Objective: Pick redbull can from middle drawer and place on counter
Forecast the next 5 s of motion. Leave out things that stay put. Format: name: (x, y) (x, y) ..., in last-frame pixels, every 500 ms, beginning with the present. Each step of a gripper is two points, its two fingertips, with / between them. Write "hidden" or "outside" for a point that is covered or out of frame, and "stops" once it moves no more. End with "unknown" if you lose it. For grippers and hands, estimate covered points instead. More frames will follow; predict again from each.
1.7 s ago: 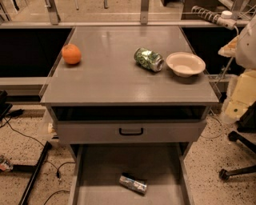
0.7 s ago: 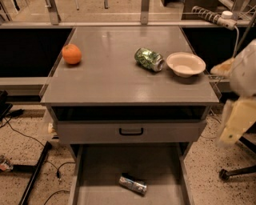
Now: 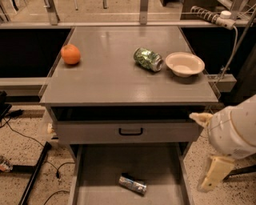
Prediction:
robot gripper: (190, 116)/(202, 190) (182, 125)/(192, 196) (174, 134)/(182, 201) (168, 140)/(175, 202) (162, 147)/(168, 202) (156, 154)/(162, 203) (151, 161)/(157, 203) (145, 167)/(151, 203) (139, 171)/(143, 203) (135, 172)/(137, 203) (136, 170)/(135, 203)

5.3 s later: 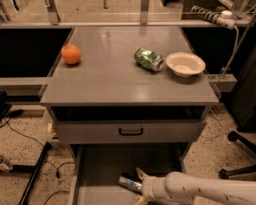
silver and blue redbull can: (133, 184) (133, 185) (132, 187) (132, 188) (132, 188) (137, 186) (145, 181) (157, 166) (164, 156) (169, 143) (172, 126)
robot gripper: (136, 168)/(134, 203) (134, 172)/(129, 202) (130, 178)/(128, 195) (130, 179)/(128, 196) (130, 179)/(128, 197) (134, 177)/(134, 196) (142, 171)/(145, 191) (156, 156)/(154, 175) (163, 145)/(162, 166) (167, 132)/(167, 154) (168, 114)/(169, 138)

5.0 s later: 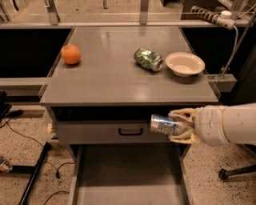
silver and blue redbull can: (172, 126) (164, 95) (149, 66) (137, 54) (134, 52) (130, 57) (125, 66) (124, 70) (122, 73) (122, 74) (124, 77)
robot gripper: (168, 114)/(169, 138) (162, 81)/(163, 108) (148, 51)/(148, 79) (138, 40)/(137, 67) (136, 38)/(133, 63) (133, 46)/(129, 68) (126, 58)/(123, 76) (125, 61)/(121, 79) (123, 64)/(119, 82) (123, 63)/(119, 85) (128, 56)/(121, 95)

